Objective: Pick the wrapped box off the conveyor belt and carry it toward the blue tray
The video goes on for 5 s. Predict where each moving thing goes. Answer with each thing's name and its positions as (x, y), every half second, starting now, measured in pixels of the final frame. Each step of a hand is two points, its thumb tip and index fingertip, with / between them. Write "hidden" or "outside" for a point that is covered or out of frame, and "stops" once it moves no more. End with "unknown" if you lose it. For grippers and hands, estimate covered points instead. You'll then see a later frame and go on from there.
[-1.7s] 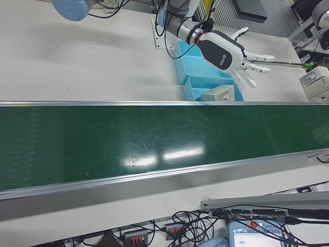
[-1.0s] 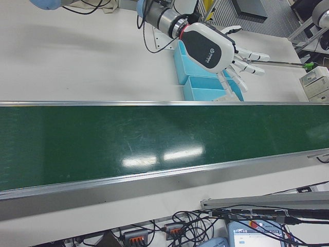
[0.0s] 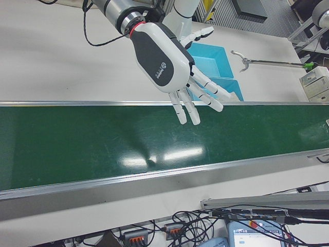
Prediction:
plastic-wrapped white box: (328, 121) (328, 122) (328, 122) (328, 122) (328, 122) (326, 122) (323, 122) (318, 122) (314, 122) (309, 123) (304, 123)
white five-fingered robot hand: (213, 29)/(231, 96) (213, 36)/(229, 103) (213, 43)/(226, 110) (213, 50)/(224, 118) (214, 54)/(226, 116) (216, 58)/(229, 113) (215, 59)/(228, 114) (214, 61)/(225, 115) (213, 62)/(223, 117) (213, 64)/(223, 117) (214, 67)/(223, 117)

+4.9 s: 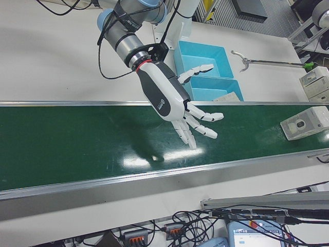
plastic-wrapped white box: (306, 123) (301, 123) (296, 123) (291, 123) (285, 124) (279, 124) (273, 124) (266, 125) (259, 125) (252, 125) (245, 126)
white five-fingered robot hand: (214, 66)/(224, 116) (213, 70)/(223, 119) (212, 74)/(222, 121) (211, 78)/(221, 124) (211, 79)/(221, 125) (210, 76)/(220, 127) (209, 70)/(219, 129) (207, 70)/(218, 132) (206, 74)/(215, 135) (204, 78)/(212, 138) (206, 83)/(215, 140)

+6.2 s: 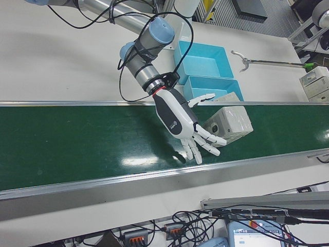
plastic-wrapped white box: (228, 126) (220, 125) (214, 123) (219, 117) (233, 92) (248, 67) (242, 55) (236, 44) (234, 36) (236, 30) (221, 37)
white five-fingered robot hand: (215, 95)/(226, 143) (214, 99)/(225, 145) (214, 102)/(224, 144) (220, 99)/(229, 131) (228, 75)/(243, 108) (236, 51)/(257, 85) (233, 40)/(252, 70) (229, 30)/(246, 55) (229, 22)/(244, 46) (232, 18)/(244, 41) (229, 18)/(247, 43)

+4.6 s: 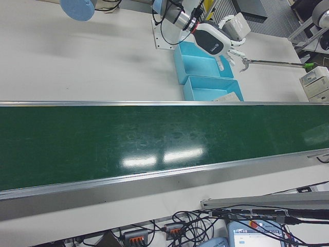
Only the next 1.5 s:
plastic-wrapped white box: (236, 28) (215, 40) (193, 52) (193, 52)
white five-fingered robot hand: (233, 16)/(245, 39) (228, 18)/(248, 45) (223, 20)/(251, 51) (218, 64)/(236, 106)

